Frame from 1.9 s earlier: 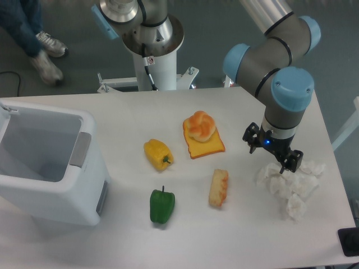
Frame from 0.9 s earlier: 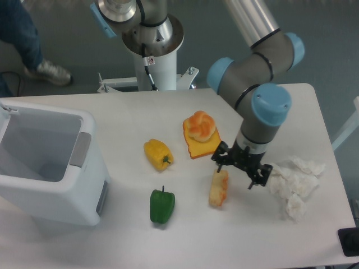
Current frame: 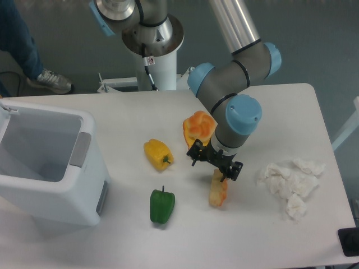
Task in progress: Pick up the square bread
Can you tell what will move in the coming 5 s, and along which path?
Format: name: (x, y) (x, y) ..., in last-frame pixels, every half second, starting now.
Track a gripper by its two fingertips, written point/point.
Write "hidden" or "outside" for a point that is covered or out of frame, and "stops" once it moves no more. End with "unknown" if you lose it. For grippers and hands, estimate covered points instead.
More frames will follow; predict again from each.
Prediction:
rectangular bread piece: (219, 188) (219, 188) (219, 188) (219, 188) (219, 189) (227, 192) (239, 196) (247, 197) (251, 197) (258, 193) (264, 190)
gripper: (220, 178)/(194, 163) (228, 180)/(201, 165) (234, 182)/(207, 168) (237, 182)/(210, 169) (229, 182)/(213, 174) (233, 184)/(219, 178) (249, 193)/(236, 187) (247, 192)/(239, 189) (254, 189)/(250, 188) (265, 186)/(262, 184) (269, 185)/(267, 184)

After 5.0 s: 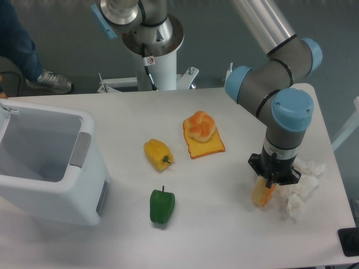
rectangular bread piece: (264, 190) (269, 184) (270, 179) (270, 179) (270, 179) (269, 180) (265, 181) (262, 182) (263, 190) (265, 199) (267, 208)
gripper: (269, 185)/(267, 184) (271, 186)/(269, 185) (284, 169)/(254, 159) (295, 154)/(264, 147) (291, 159)/(261, 154) (284, 165)/(254, 161) (281, 166)/(252, 162) (267, 168)/(258, 167) (266, 167)/(266, 167) (263, 191)/(263, 191) (272, 197)/(272, 197)

